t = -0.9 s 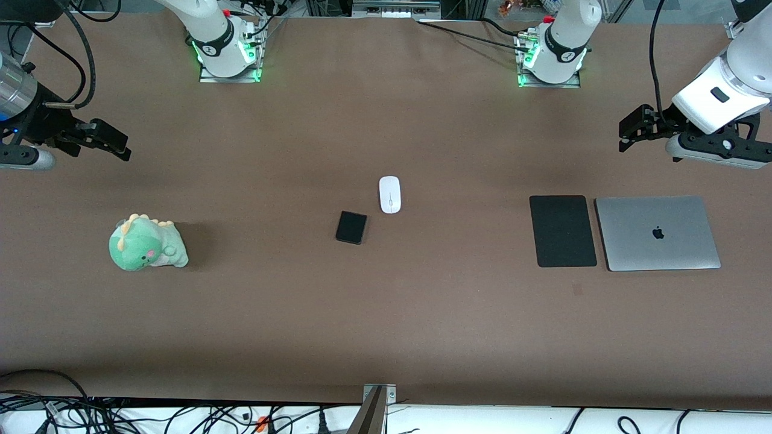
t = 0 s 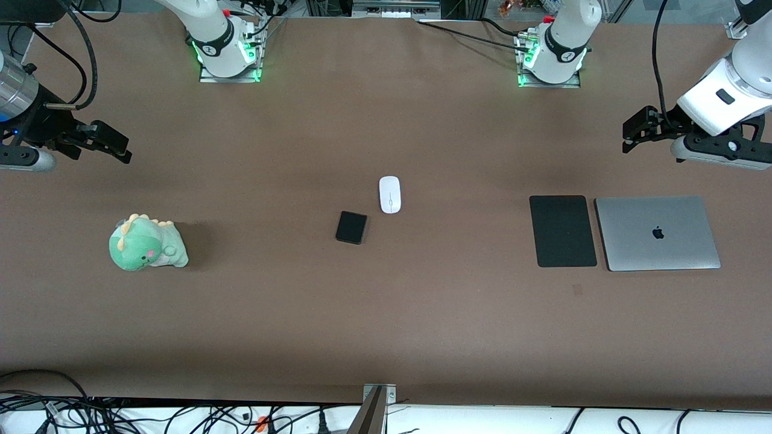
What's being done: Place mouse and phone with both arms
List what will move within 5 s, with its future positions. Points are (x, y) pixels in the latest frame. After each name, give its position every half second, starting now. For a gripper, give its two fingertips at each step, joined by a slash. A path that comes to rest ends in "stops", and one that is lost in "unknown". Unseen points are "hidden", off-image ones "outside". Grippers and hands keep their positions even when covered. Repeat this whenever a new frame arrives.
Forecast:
white computer mouse: (390, 194) (390, 194) (390, 194) (390, 194) (390, 194) hidden (390, 194) hidden hidden hidden (577, 225)
robot's left gripper: (625, 149)/(674, 157) (625, 149)/(674, 157) (624, 151)/(672, 159) (592, 163)/(636, 173) (507, 203)/(544, 213) (413, 203)/(446, 211) (372, 196)/(402, 200) (376, 196)/(400, 200) (407, 202)/(428, 203) (491, 222)/(516, 224) (555, 232)/(579, 235)
robot's right gripper: (81, 156)/(127, 159) (80, 158)/(126, 162) (81, 159)/(127, 162) (81, 160)/(127, 164) (81, 162)/(128, 165) (82, 162)/(129, 166) (88, 165)/(134, 168) (93, 165)/(140, 167) (121, 176)/(165, 177) (186, 197)/(226, 197) (286, 216)/(320, 222)

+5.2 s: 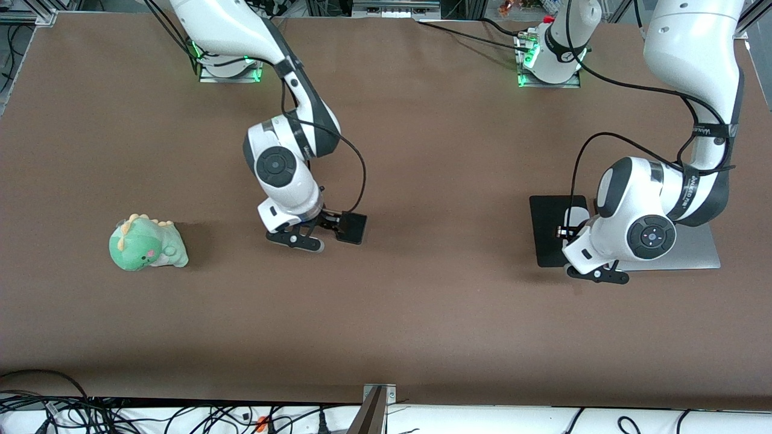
small black phone: (351, 227) (351, 227) (351, 227) (350, 227) (330, 234) (267, 247) (228, 246) stops
robot's left gripper: (561, 233)/(584, 236) (554, 232)/(574, 235) (550, 230)/(582, 235) (581, 232)/(618, 238) (631, 199)/(679, 205) (656, 191)/(710, 196) (646, 178)/(697, 182) (646, 172)/(696, 176) stops
robot's right gripper: (304, 224)/(336, 231) (328, 226)/(357, 236) (336, 222)/(364, 232) (339, 223)/(364, 231) (316, 233)/(342, 237) (242, 247)/(270, 244) (210, 246)/(236, 241) (213, 243)/(238, 240) (213, 244)/(242, 242) (190, 228)/(224, 226) (144, 183)/(182, 179)

